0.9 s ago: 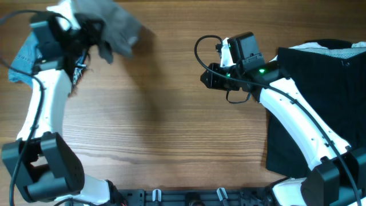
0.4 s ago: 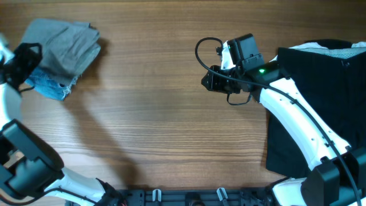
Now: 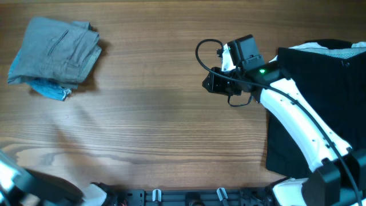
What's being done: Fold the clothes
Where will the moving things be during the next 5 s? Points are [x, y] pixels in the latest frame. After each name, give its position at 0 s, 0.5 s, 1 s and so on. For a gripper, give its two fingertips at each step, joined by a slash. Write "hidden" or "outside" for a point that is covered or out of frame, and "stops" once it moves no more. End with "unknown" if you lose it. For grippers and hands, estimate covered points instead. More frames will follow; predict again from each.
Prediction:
robot's left gripper: outside [88, 98]/[122, 100] [75, 110]/[113, 108] [74, 110]/[112, 108] [74, 110]/[112, 108] [74, 110]/[112, 108] [59, 100]/[99, 95] [85, 108]/[117, 109] [101, 109]/[128, 110] [101, 109]/[128, 110] unknown
robot's right gripper: [204, 84]/[211, 85] [228, 80]/[260, 69] [228, 89]/[259, 78] [236, 98]/[271, 79] [228, 121]/[255, 107] stops

